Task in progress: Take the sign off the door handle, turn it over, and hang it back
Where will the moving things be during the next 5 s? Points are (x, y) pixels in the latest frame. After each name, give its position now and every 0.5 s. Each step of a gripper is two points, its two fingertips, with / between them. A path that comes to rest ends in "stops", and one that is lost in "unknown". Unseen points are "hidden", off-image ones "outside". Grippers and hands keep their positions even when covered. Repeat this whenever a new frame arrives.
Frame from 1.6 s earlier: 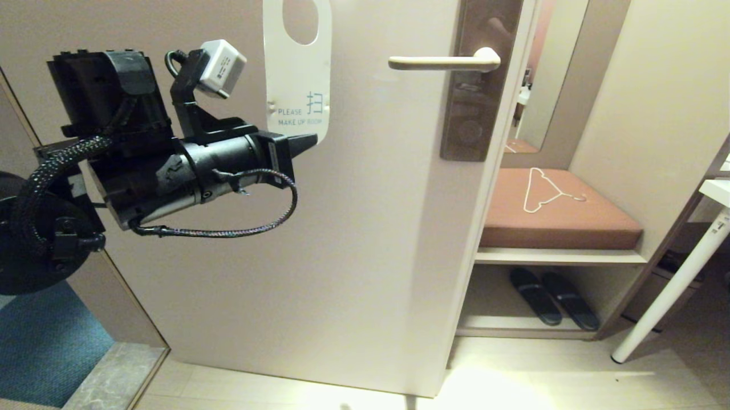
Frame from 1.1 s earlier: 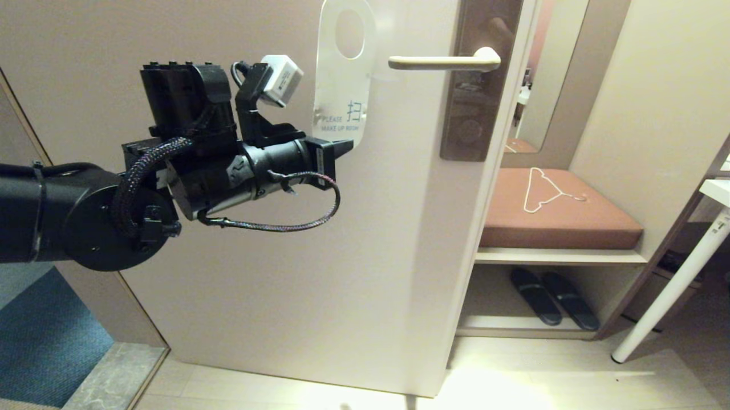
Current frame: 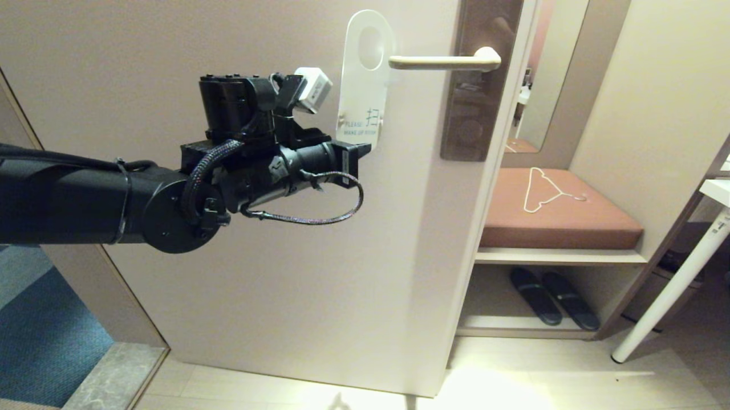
two-sided door hanger sign: (365, 83) (388, 89) (410, 94) (423, 96) (425, 96) (430, 97) (433, 99) (436, 100) (441, 97) (443, 101) (433, 110)
robot's left gripper: (368, 149)/(370, 149) (394, 158)/(395, 158) (406, 160)/(408, 160) (417, 162)/(419, 163) (420, 163)/(422, 164) (426, 165)/(428, 166) (426, 165)/(428, 165) (424, 165)/(426, 166) (426, 158)/(428, 159) (436, 160)/(438, 161) (427, 150)/(458, 162)

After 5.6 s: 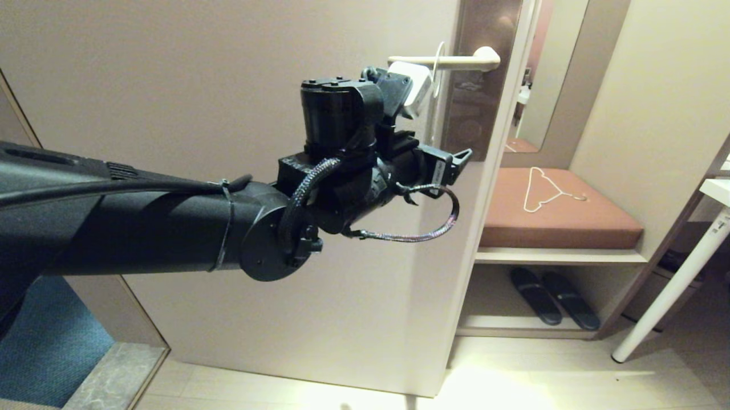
two-sided door hanger sign: (435, 113) (434, 113) (433, 113) (434, 113) (435, 113) (435, 113) (440, 112) (445, 112) (448, 112) (448, 113) (459, 113)
robot's left gripper: (413, 136)/(467, 156) (382, 112)/(443, 129) (365, 115)/(431, 131) (377, 114)/(396, 119) (392, 119)/(393, 119) (416, 120)/(417, 120) (445, 117)/(447, 117) (458, 125)/(460, 125) (448, 126)/(450, 126) (428, 120)/(430, 120) (460, 118)/(461, 119)

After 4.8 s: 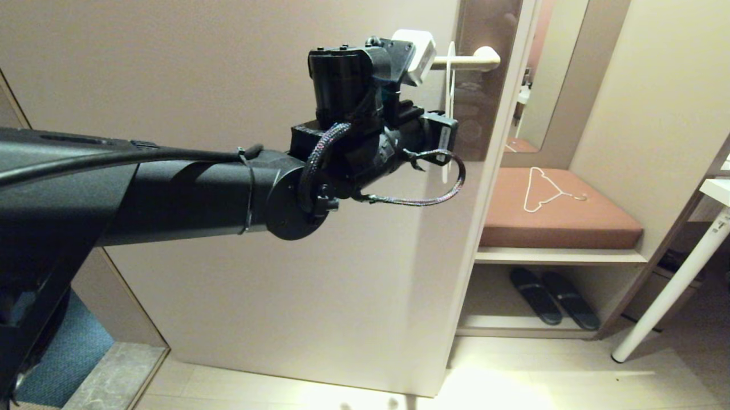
two-sided door hanger sign: (448, 114) (474, 113) (485, 112) stops
robot's left gripper: (445, 117)/(446, 118) (467, 121)/(469, 122) (481, 130)/(482, 130) (507, 146)/(508, 147) (485, 143)/(486, 143) (487, 139)/(489, 140) (498, 138)/(499, 138) (449, 84)/(451, 84) (288, 109)/(290, 110) (86, 275)/(87, 276) outside

